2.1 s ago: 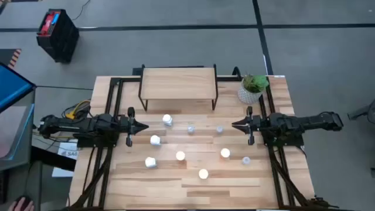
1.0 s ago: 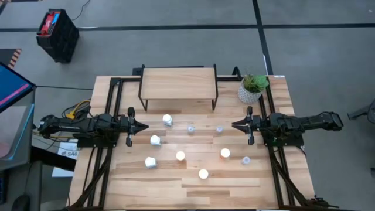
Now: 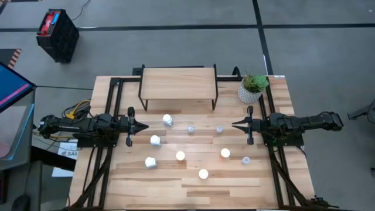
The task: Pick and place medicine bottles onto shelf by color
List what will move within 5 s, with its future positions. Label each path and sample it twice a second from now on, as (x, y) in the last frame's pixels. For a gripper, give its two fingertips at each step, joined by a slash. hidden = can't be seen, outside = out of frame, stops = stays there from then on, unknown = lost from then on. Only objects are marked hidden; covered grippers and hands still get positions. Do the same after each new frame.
small clear medicine bottle: (219, 130) (219, 130) (219, 130) (219, 130) (219, 130) (219, 130) (219, 130) (216, 127) (204, 104) (201, 73) hidden
robot's right gripper: (232, 126)/(232, 123) (233, 124)/(233, 121) (236, 120)/(235, 116) (229, 124)/(229, 112) (224, 129)/(226, 118) (218, 133)/(220, 123) (216, 134)/(218, 124) (217, 131)/(218, 127) (200, 104)/(201, 99) (202, 68)/(204, 64) (200, 72)/(202, 68)

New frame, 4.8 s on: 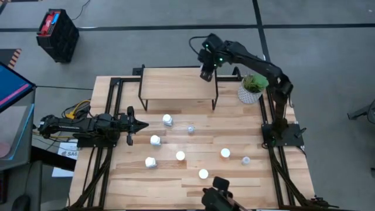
robot's right gripper: (201, 71)/(202, 67) (201, 74)/(203, 69) (200, 74)/(204, 66) (206, 77)/(209, 69) (221, 99)/(223, 91) (241, 123)/(244, 116) (251, 142)/(255, 136) (250, 153)/(255, 146) (258, 153)/(265, 148) (252, 157)/(260, 155) (251, 156)/(259, 153)

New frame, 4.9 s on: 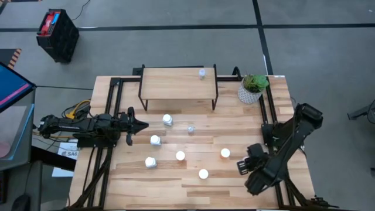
robot's right gripper: (250, 158)/(258, 156) (252, 151)/(259, 148) (246, 157)/(252, 153) (244, 162)/(253, 156) (239, 162)/(249, 157) (241, 164)/(250, 159) (243, 162)/(247, 160) (224, 154)/(227, 151) (208, 111)/(211, 108) (205, 89)/(208, 87) (201, 83)/(204, 80)

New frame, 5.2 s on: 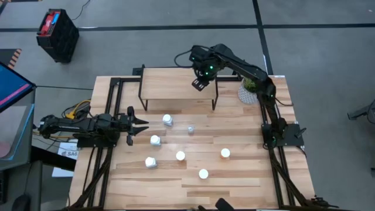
robot's right gripper: (203, 85)/(206, 82) (204, 85)/(207, 81) (202, 86)/(208, 80) (203, 88)/(209, 82) (204, 110)/(208, 101) (197, 127)/(198, 119) (196, 131)/(195, 124) (199, 126)/(199, 118) (197, 130)/(197, 123) (189, 129)/(189, 122) (189, 132)/(191, 120)

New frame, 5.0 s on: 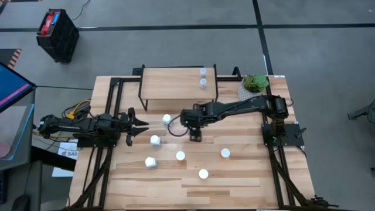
robot's right gripper: (189, 132)/(191, 120) (189, 132)/(190, 121) (189, 135)/(191, 124) (189, 135)/(191, 125) (188, 131)/(190, 126) (188, 126)/(189, 121) (195, 102)/(197, 97) (201, 93)/(204, 88) (201, 89)/(204, 84) (202, 87)/(205, 83) (202, 92)/(205, 87)

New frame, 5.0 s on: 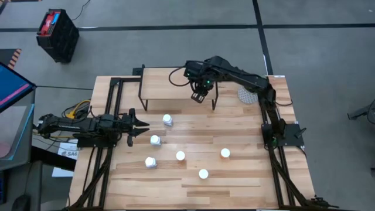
robot's right gripper: (202, 92)/(205, 87) (200, 90)/(203, 85) (200, 90)/(203, 85) (199, 92)/(204, 84) (205, 92)/(210, 85) (206, 92)/(210, 86) (196, 90)/(200, 84) (189, 92)/(190, 86) (195, 91)/(196, 87) (199, 90)/(200, 86) (198, 91)/(199, 87)

